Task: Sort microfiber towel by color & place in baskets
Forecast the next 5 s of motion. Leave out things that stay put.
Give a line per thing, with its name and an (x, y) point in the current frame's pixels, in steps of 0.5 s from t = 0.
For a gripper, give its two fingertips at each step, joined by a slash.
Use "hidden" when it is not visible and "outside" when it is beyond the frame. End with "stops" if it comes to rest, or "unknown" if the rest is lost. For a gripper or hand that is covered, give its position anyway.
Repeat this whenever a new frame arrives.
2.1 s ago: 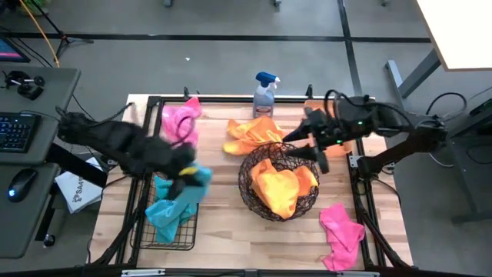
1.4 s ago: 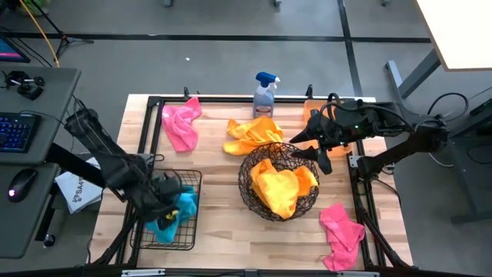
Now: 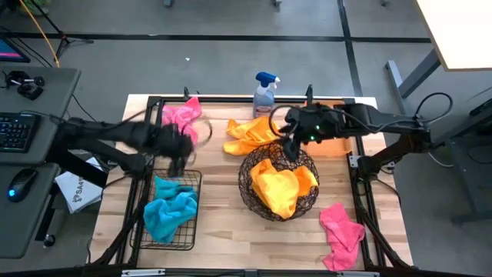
pink microfiber towel: (181, 124) (181, 125) (182, 124) (191, 125) (231, 134) (279, 129) (306, 124) (318, 126) (319, 133) (321, 139) (322, 141)
robot's left gripper: (184, 146)/(186, 161) (179, 124)/(192, 128) (181, 132)/(193, 135) (192, 123)/(192, 123) (223, 135)/(223, 135) (283, 118)/(283, 118) (320, 108)/(320, 108) (316, 125)/(317, 127) (315, 121)/(318, 128) (288, 106)/(288, 113) (233, 91)/(234, 99)
robot's right gripper: (275, 141)/(279, 132) (291, 116)/(296, 106) (290, 114)/(295, 105) (297, 136)/(301, 127) (309, 137)/(317, 131) (299, 119)/(303, 111) (310, 104)/(314, 96) (306, 106)/(311, 98) (324, 108)/(334, 105) (327, 160)/(336, 157) (335, 224)/(344, 221)

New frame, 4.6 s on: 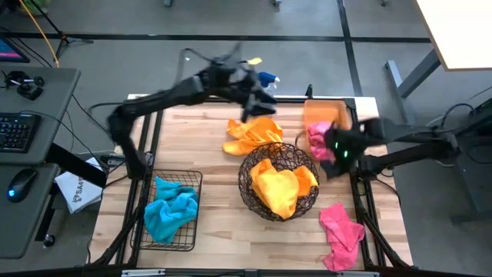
pink microfiber towel: (341, 236) (342, 239) (343, 241) (341, 217) (334, 173) (326, 141) (325, 122) (324, 123) stops
robot's left gripper: (277, 103)/(277, 111) (227, 89)/(229, 97) (225, 88)/(226, 96) (207, 69)/(209, 82) (190, 57)/(193, 69) (188, 52)/(192, 63) (188, 52)/(192, 64) (189, 54)/(192, 65) (192, 58)/(196, 69) (236, 109)/(240, 118) (248, 125)/(251, 133)
robot's right gripper: (328, 179)/(336, 177) (338, 229)/(347, 226) (336, 231)/(347, 228) (335, 241)/(336, 241) (334, 170)/(334, 170) (337, 128)/(337, 128) (333, 111)/(333, 111) (321, 129)/(322, 129) (319, 114)/(332, 112) (303, 120)/(313, 118) (299, 125)/(310, 124)

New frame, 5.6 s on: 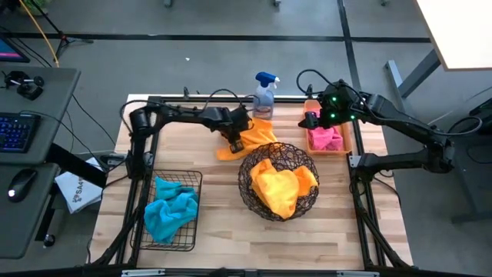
orange microfiber towel: (248, 139) (235, 122) (253, 154) (271, 184) stops
robot's left gripper: (237, 138)/(238, 138) (236, 123)/(236, 123) (266, 150)/(266, 150) (276, 184)/(276, 185) (267, 171)/(265, 181) (240, 136)/(240, 147) (205, 133)/(205, 138) (196, 141)/(196, 141) stops
robot's right gripper: (299, 125)/(310, 124) (304, 127)/(313, 125) (315, 119)/(323, 118) (313, 119)/(322, 118) (313, 118)/(322, 117) (313, 119)/(322, 118) (307, 120)/(313, 118) (322, 141)/(322, 141) (318, 149)/(318, 149) (315, 161)/(315, 161) (307, 167)/(307, 167)

